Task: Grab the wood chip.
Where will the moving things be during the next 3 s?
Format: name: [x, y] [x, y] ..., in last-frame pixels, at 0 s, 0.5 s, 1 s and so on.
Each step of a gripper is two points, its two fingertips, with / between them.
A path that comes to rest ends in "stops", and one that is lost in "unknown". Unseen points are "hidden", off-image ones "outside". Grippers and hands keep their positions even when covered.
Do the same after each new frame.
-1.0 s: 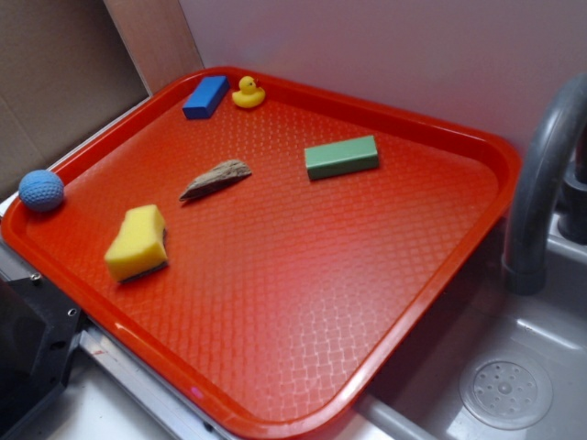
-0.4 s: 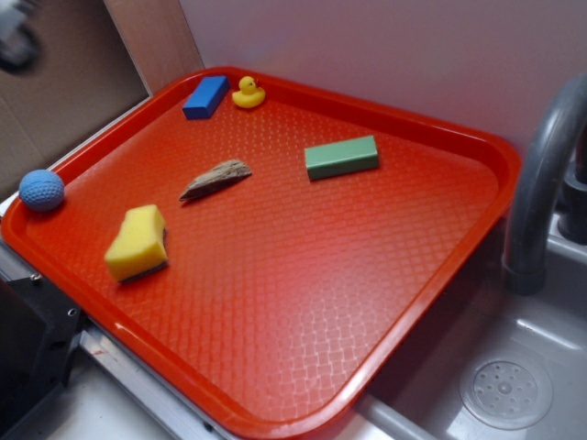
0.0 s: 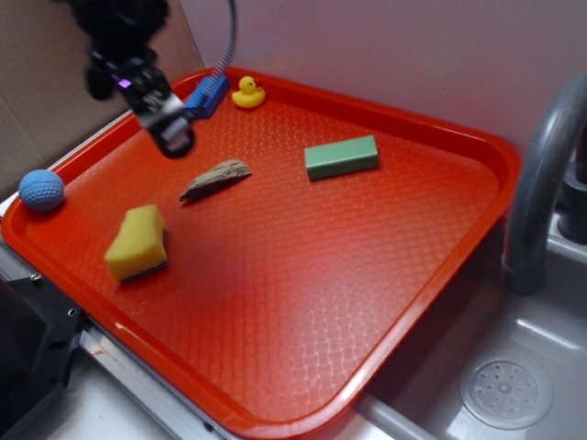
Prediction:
black robot gripper: [180, 155]/[99, 97] [190, 202]/[127, 155] [204, 227]/[149, 180] [218, 223]/[165, 176] [223, 221]/[172, 179] [225, 216]/[177, 178] [216, 214]/[169, 176]

